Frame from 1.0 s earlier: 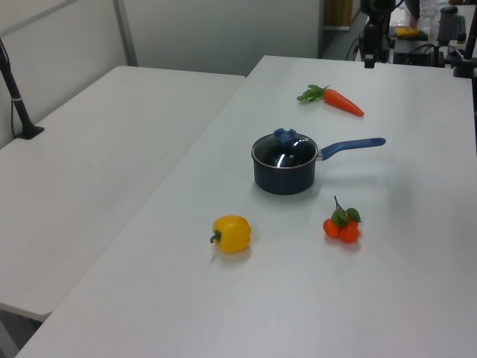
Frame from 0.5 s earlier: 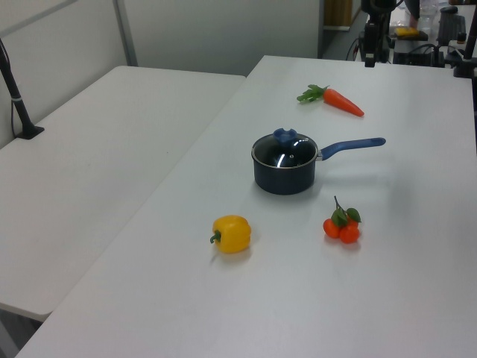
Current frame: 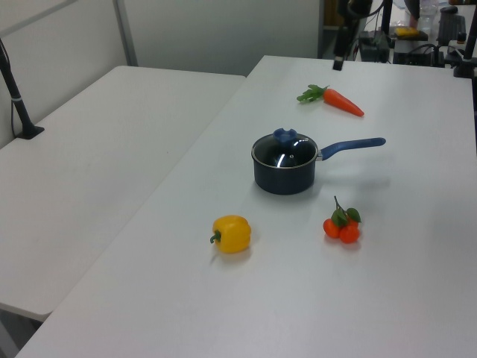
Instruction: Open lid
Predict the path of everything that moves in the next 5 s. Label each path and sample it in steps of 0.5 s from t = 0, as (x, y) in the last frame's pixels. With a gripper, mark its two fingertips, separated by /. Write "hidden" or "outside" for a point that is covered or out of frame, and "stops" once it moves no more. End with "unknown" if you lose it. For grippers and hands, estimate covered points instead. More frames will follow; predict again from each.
glass lid with blue knob: (285, 149) (285, 149) (285, 149) (285, 149) (285, 149) (285, 149) (285, 149) (288, 141) (305, 114) (334, 103) (347, 122)
gripper: (344, 56)/(336, 70) (301, 93)/(296, 109) (289, 116)/(283, 133) (289, 123)/(284, 140) (289, 130)/(284, 145) (287, 129)/(282, 142) (287, 130)/(282, 142) (286, 128)/(282, 139) (306, 93)/(301, 103) (342, 78)/(336, 87) (352, 113)/(346, 121)

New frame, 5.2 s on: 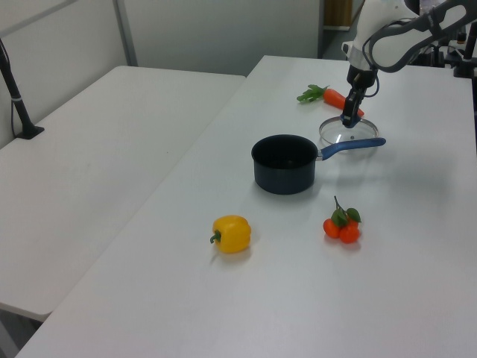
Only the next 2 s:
gripper: (353, 115)/(347, 124) (353, 122)/(347, 131) (354, 115)/(345, 129) (359, 85)/(347, 98) (364, 53)/(354, 68)

